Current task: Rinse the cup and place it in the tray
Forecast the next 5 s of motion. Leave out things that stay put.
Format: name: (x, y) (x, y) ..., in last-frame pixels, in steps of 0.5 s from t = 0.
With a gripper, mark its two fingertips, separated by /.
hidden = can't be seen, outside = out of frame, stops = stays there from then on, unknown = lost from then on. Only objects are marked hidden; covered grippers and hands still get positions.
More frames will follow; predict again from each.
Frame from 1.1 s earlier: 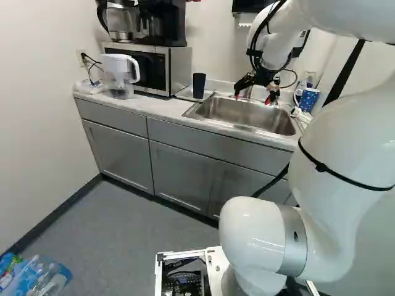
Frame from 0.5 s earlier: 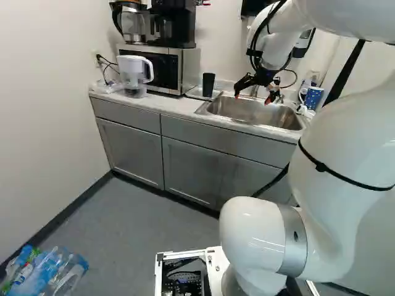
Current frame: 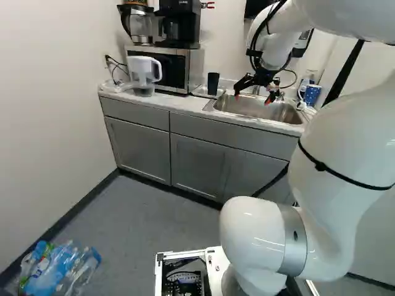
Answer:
black robot gripper with red fingertips: (236, 99)/(265, 104) (236, 99)/(265, 104) (236, 100)/(265, 105) (236, 100)/(265, 105) (236, 100)/(265, 105) (236, 101)/(265, 105) (233, 103)/(262, 108) (229, 108)/(257, 112) (222, 114)/(252, 118) (215, 120)/(247, 123) (209, 126)/(242, 129)

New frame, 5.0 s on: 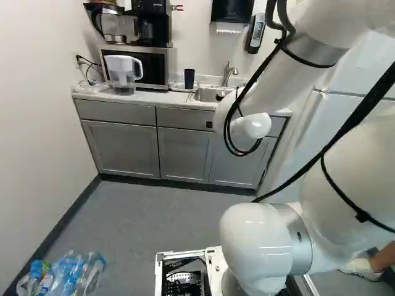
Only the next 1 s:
black robot gripper with red fingertips: (209, 126)/(242, 129) (205, 131)/(238, 134) (202, 135)/(236, 138)

